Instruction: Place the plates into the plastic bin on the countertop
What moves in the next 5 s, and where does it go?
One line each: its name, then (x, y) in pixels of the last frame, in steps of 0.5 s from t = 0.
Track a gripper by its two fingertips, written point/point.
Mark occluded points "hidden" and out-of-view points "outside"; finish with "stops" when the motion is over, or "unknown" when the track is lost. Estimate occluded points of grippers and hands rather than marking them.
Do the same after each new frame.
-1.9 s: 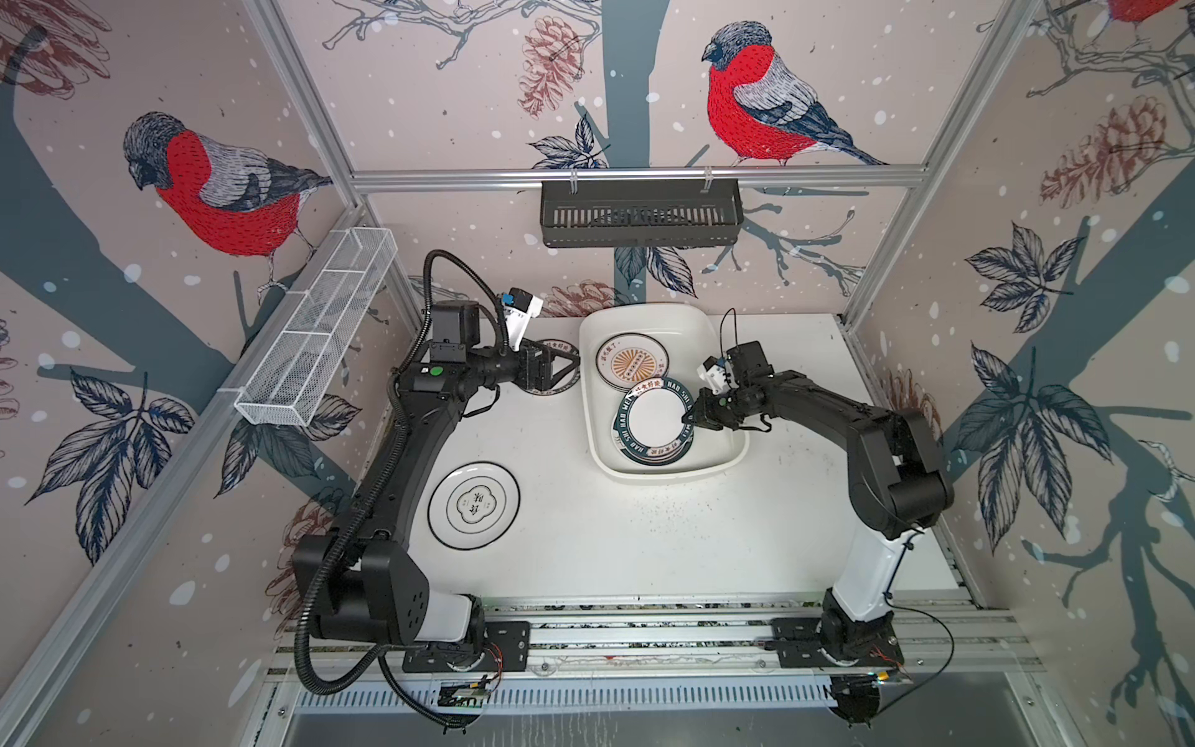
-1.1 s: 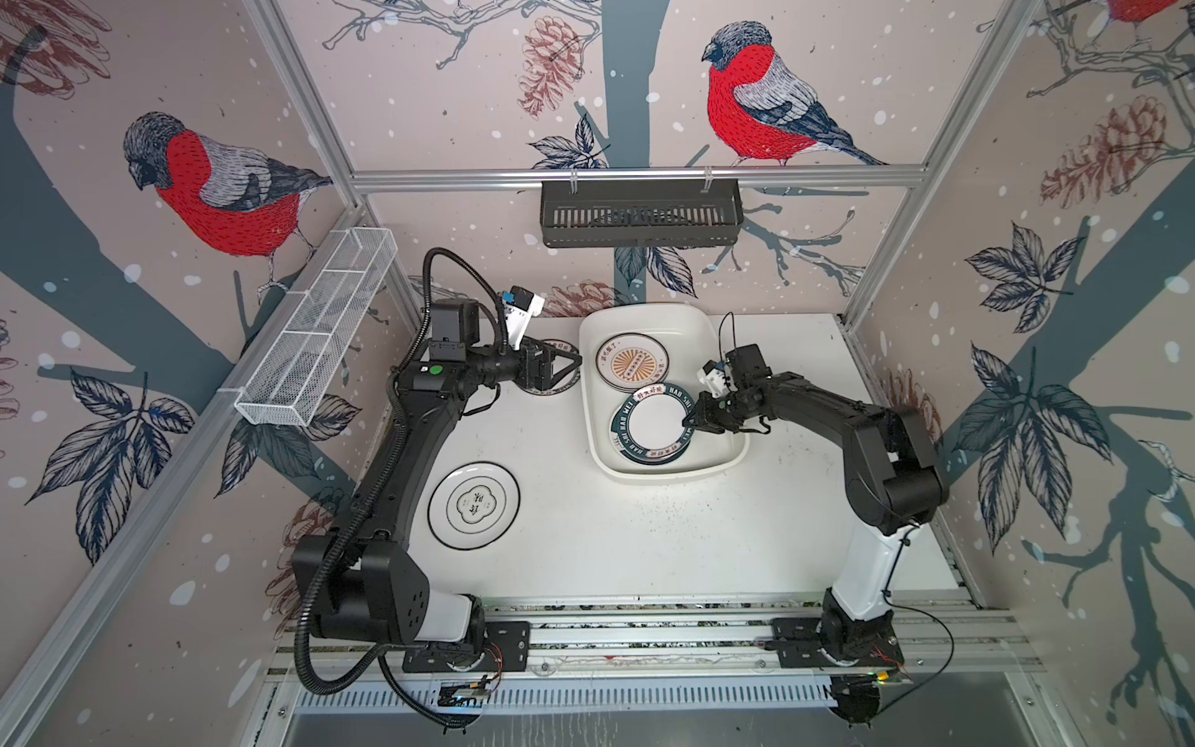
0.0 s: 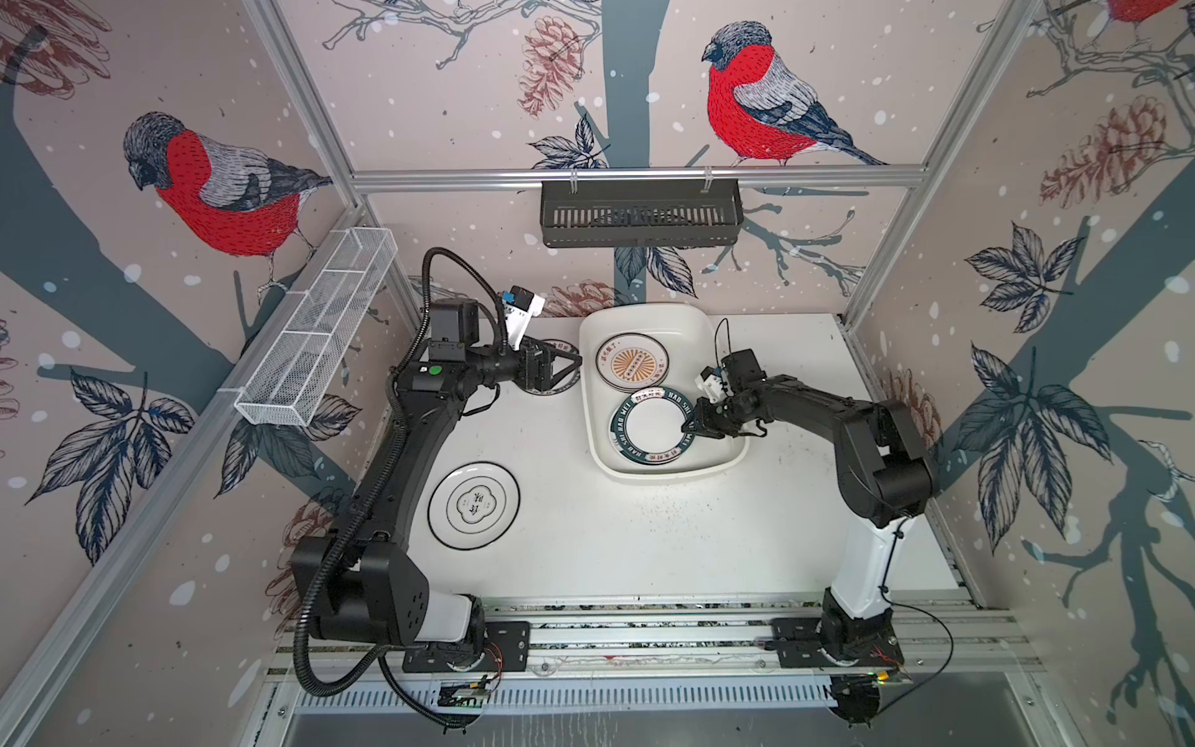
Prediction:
left gripper: (583, 357)/(577, 368) (583, 357)/(577, 368) (583, 356)/(577, 367) (583, 355)/(577, 366) (583, 355)/(577, 366) (578, 362)/(573, 374) (566, 385)/(558, 399) (544, 418)/(532, 438) (510, 473)/(489, 498) (471, 519)/(446, 544) (452, 548)/(424, 570)
right gripper: (682, 426)/(683, 431) (681, 426)/(684, 432) (681, 425)/(686, 433) (685, 419)/(691, 429) (690, 411)/(695, 420) (690, 408)/(695, 417) (690, 406)/(696, 415) (691, 392)/(697, 401) (695, 390)/(702, 399) (698, 383)/(705, 395) (705, 375)/(712, 387)

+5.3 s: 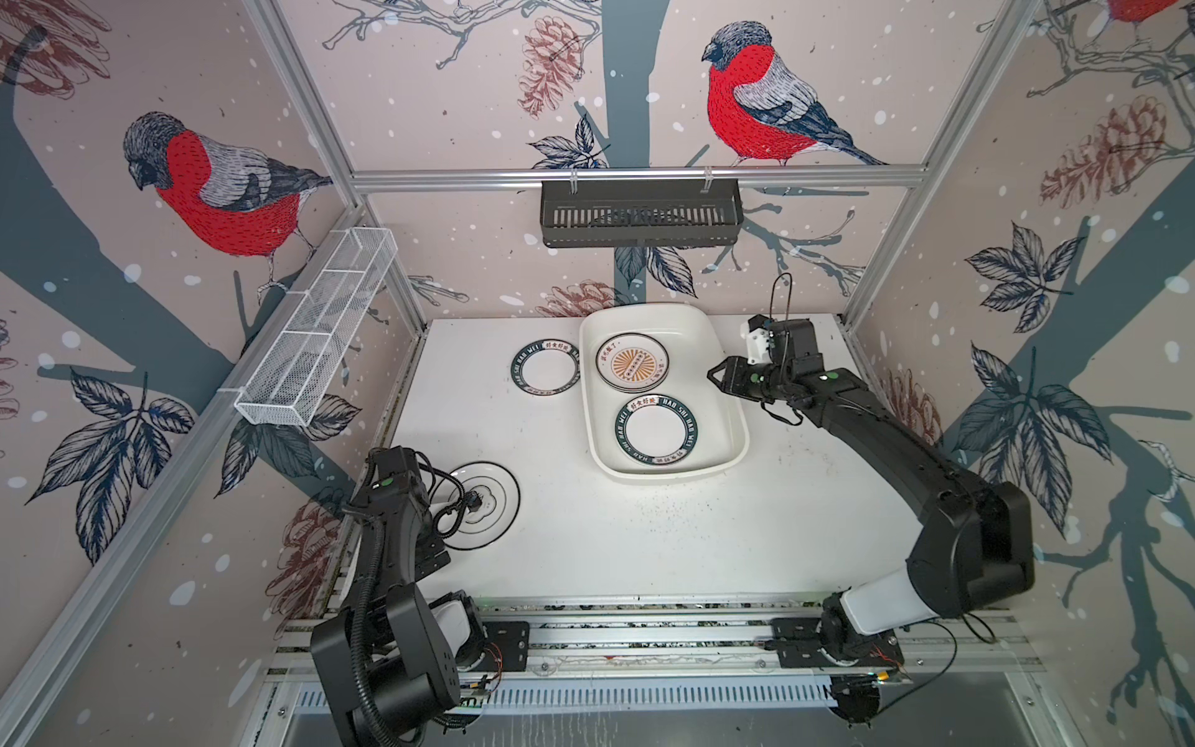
white plate with thin black rim: (474, 504) (476, 503) (483, 494) (495, 478) (512, 457) (521, 444) stops
left gripper: (448, 557)/(422, 575) (453, 546)/(427, 565) (460, 531)/(434, 551) (480, 514)/(456, 535) (499, 491)/(475, 511) (508, 471)/(485, 493) (525, 428)/(512, 443) (518, 411)/(510, 423) (513, 415)/(505, 427) (509, 424)/(499, 434) (507, 432)/(500, 440)

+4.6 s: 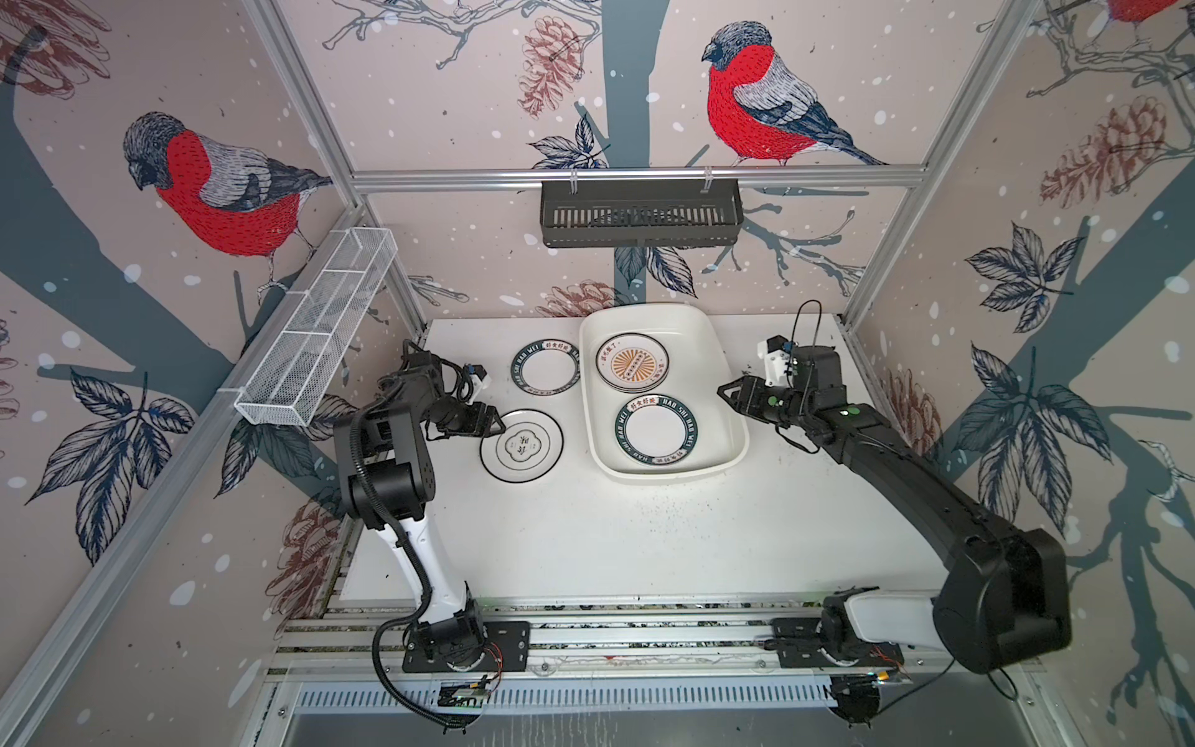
white plate with thin black rim: (521, 444) (521, 444) (525, 446) (531, 448) (534, 448) (534, 450) (532, 448) (527, 433) (530, 413) (532, 405) (537, 404)
left gripper: (508, 426)/(499, 435) (506, 434)/(500, 441) (507, 436)/(502, 443) (508, 437)/(504, 443) (506, 438)/(503, 443) (504, 438)/(502, 444) (502, 431)/(500, 436) (497, 415)/(495, 420) (497, 398)/(495, 403) (499, 392)/(497, 398) (503, 391)/(501, 396)
right gripper: (717, 388)/(724, 400) (715, 387)/(723, 398) (714, 387)/(722, 398) (713, 387)/(721, 398) (713, 387)/(720, 398) (711, 387)/(719, 398) (711, 387)/(718, 397) (711, 387)/(717, 396) (700, 385)/(706, 396) (659, 390)/(667, 402) (616, 395)/(623, 405)

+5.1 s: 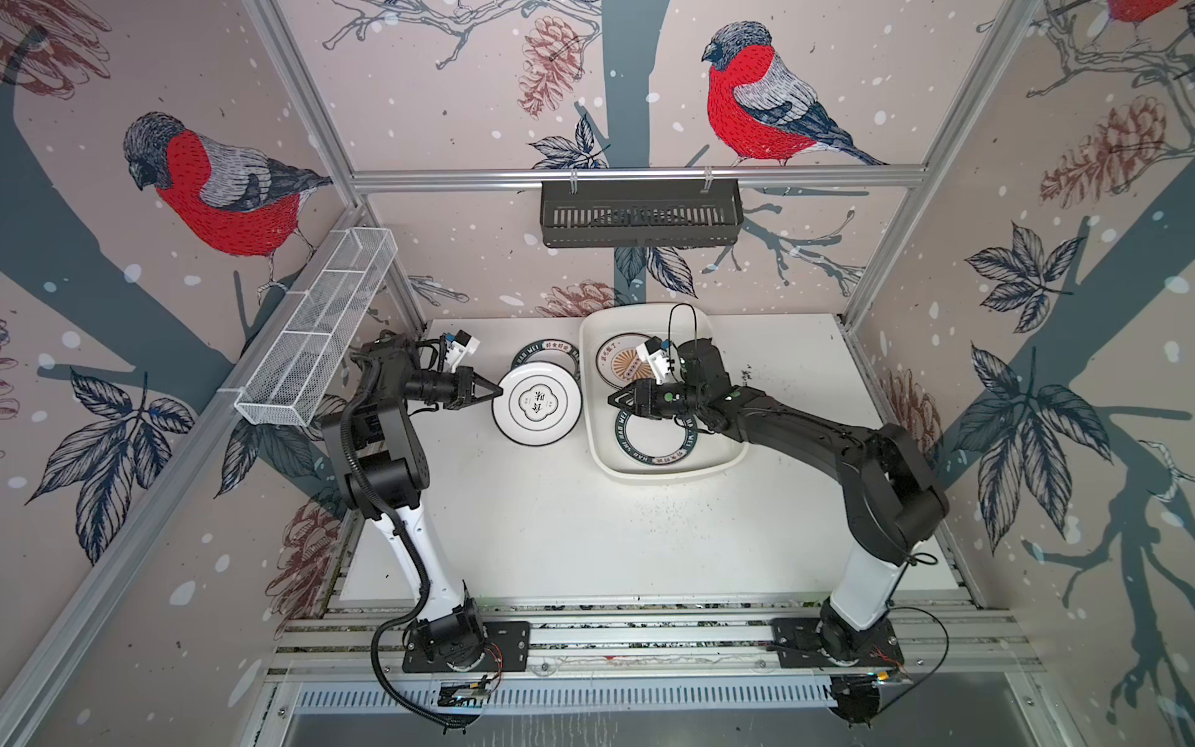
white plate with thin black rim: (538, 403) (541, 403) (547, 406) (552, 407) (564, 402) (587, 388) (648, 383) (662, 397) (669, 408) (664, 414) (661, 419)
left gripper: (504, 390)/(502, 396) (508, 388)/(506, 394) (515, 389)/(513, 395) (521, 386)/(519, 394) (524, 381)/(522, 391) (528, 373)/(524, 384) (528, 362)/(523, 374) (547, 355)/(540, 366) (561, 345)/(553, 357) (565, 340)/(558, 353) (570, 348)/(563, 361)
right gripper: (607, 396)/(614, 405) (594, 392)/(599, 402) (588, 393)/(593, 402) (585, 395)/(589, 402) (596, 391)/(597, 397) (619, 380)/(621, 385) (678, 379)/(680, 385) (692, 391)/(694, 397) (697, 399)/(699, 404) (692, 403)/(694, 408) (689, 407)/(691, 413)

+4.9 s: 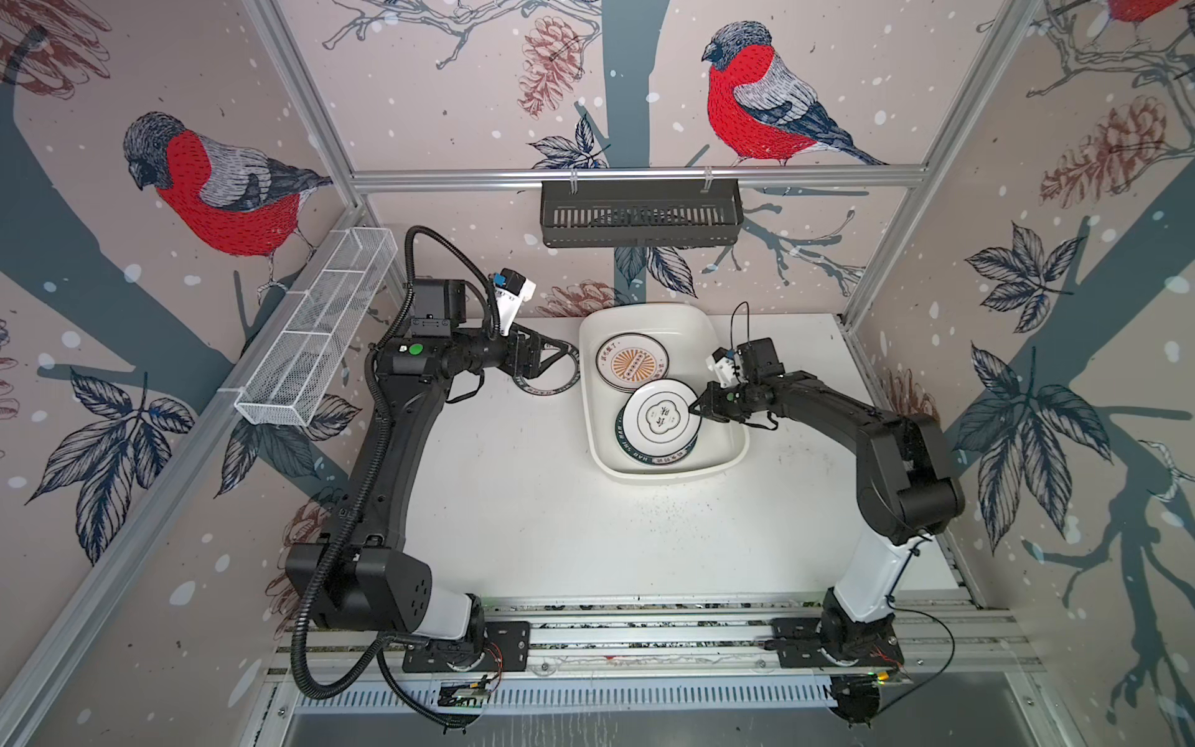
left gripper: (570, 347)/(562, 360) (574, 349)/(567, 362) (576, 350)/(569, 364) (578, 352)/(570, 365) (579, 353)/(571, 366) (580, 353)/(572, 366) (581, 354)/(574, 367) (583, 357)/(575, 370) (577, 363)/(569, 377) (561, 365)/(554, 381) (538, 365)/(529, 380)

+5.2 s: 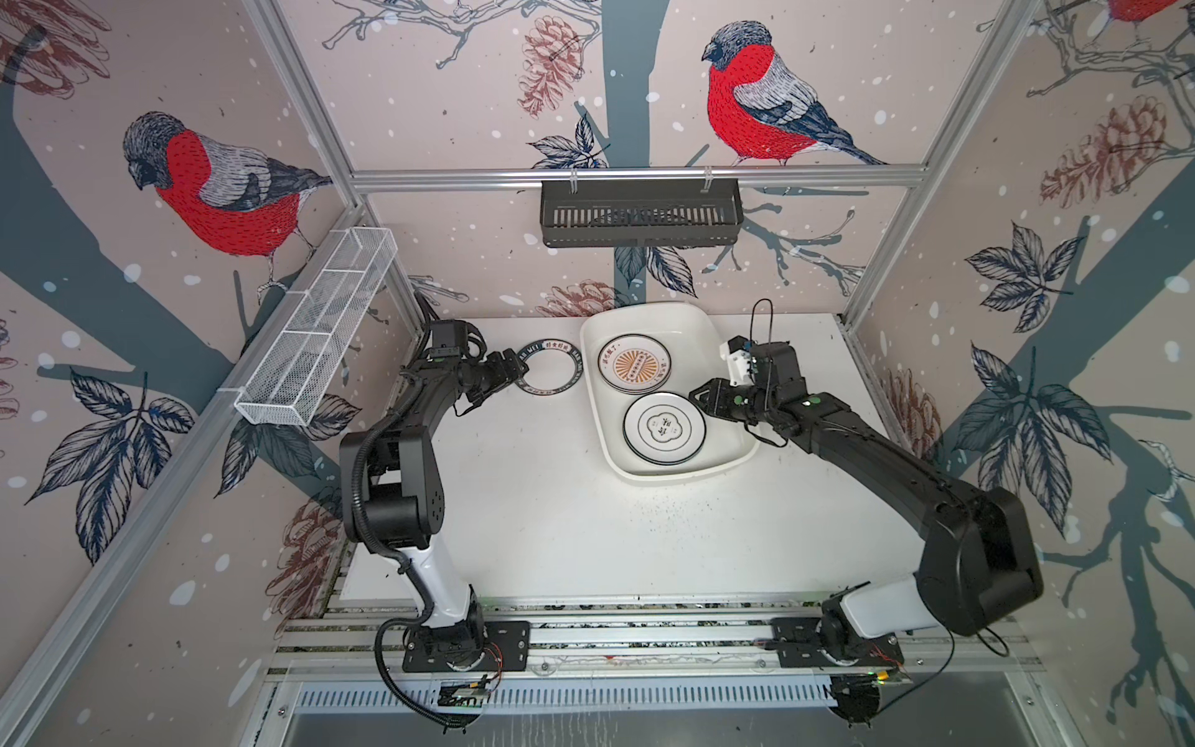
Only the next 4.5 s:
left gripper: (528, 364)/(519, 379) (528, 367)/(518, 380) (526, 370)/(517, 381) (526, 369)/(517, 379) (525, 368)/(517, 377) (525, 369)/(519, 377) (525, 371)/(520, 377) (517, 373)/(513, 378) (509, 367)/(505, 373) (504, 354)/(500, 362)

